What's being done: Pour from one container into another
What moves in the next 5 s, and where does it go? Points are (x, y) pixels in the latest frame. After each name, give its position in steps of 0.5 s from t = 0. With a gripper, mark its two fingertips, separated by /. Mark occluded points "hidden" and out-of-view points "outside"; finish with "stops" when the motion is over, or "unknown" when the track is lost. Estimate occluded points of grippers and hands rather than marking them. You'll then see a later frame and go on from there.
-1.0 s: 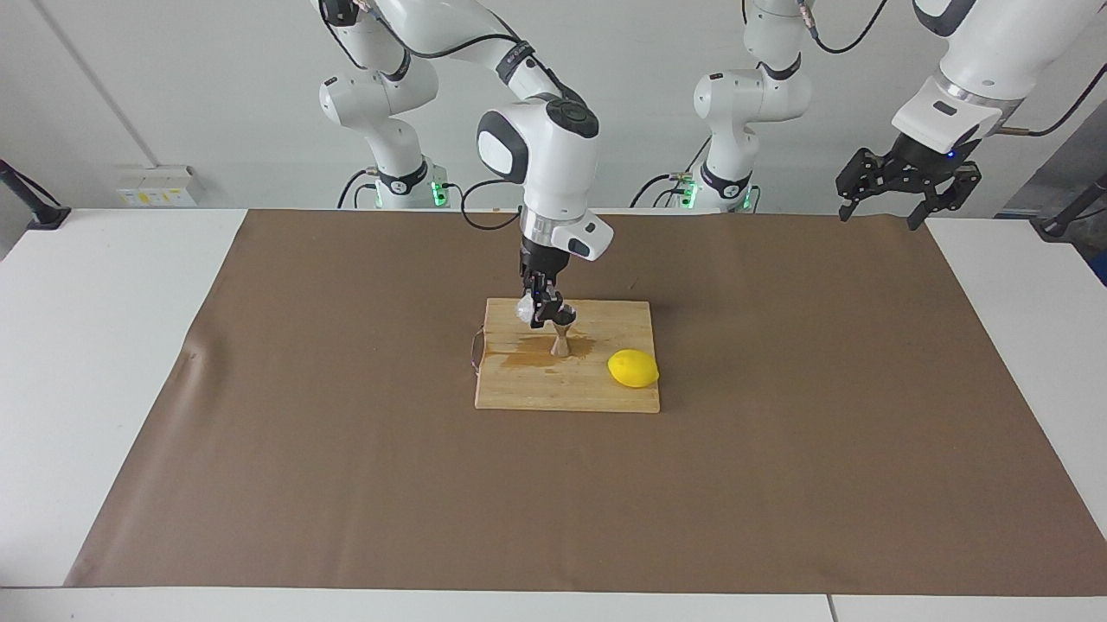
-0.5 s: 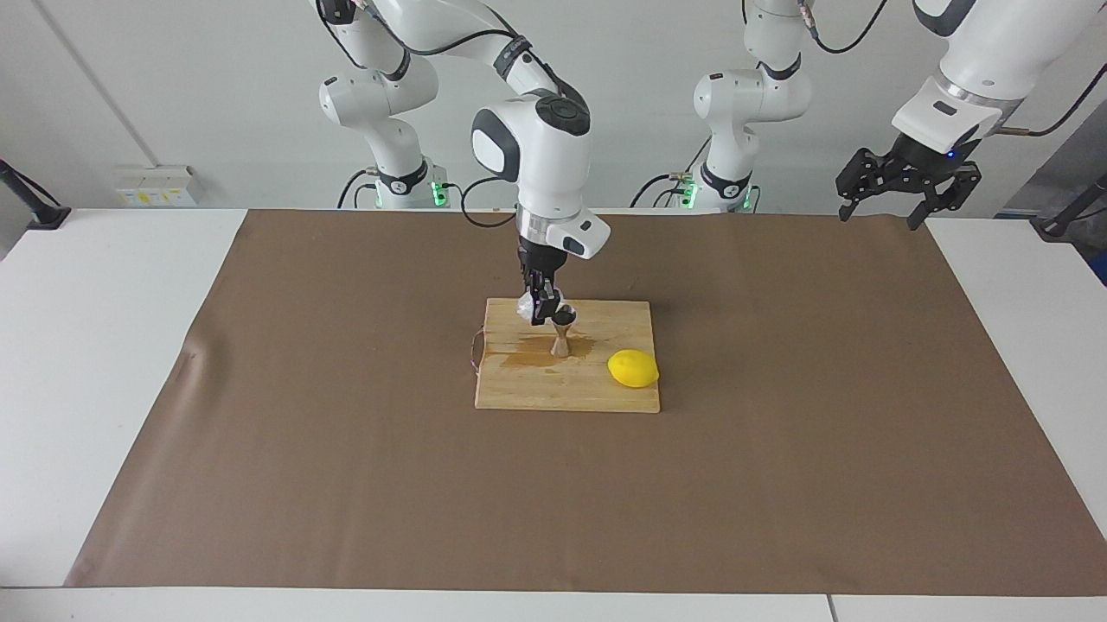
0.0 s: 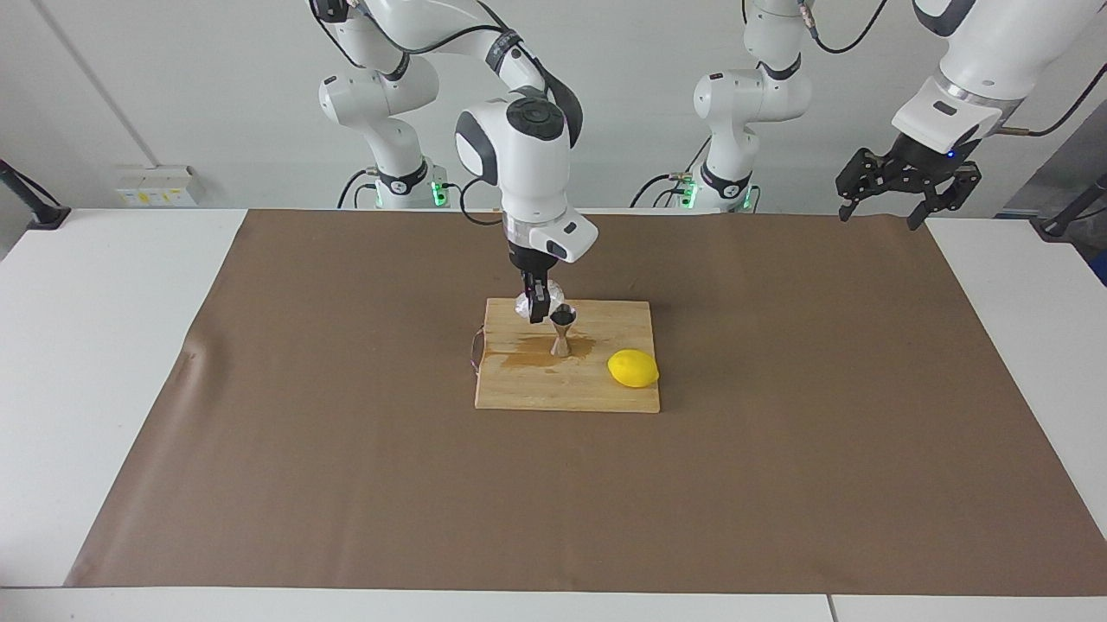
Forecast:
small translucent white cup: (540, 302) (480, 308) (419, 315) (385, 322) (373, 330) stops
robot's right gripper: (536, 321)/(532, 300) (497, 320)/(495, 298) (420, 337)/(421, 314) (386, 341)/(389, 319) (378, 346)/(382, 324) (376, 355)/(381, 334) (375, 359)/(382, 324) (358, 352)/(368, 313) (335, 331)/(355, 290) (336, 316)/(372, 278) (337, 292)/(391, 269)

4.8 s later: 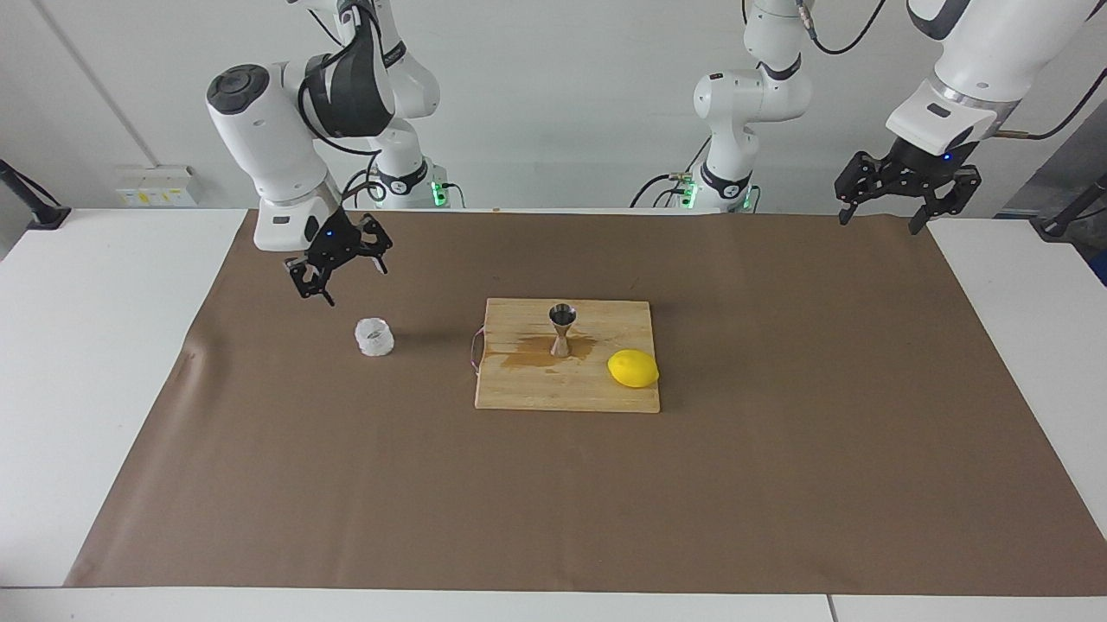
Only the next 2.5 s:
robot's right gripper: (333, 302)/(381, 273) (316, 284)/(377, 267) (299, 236)/(361, 237) (282, 220)/(342, 226) stops

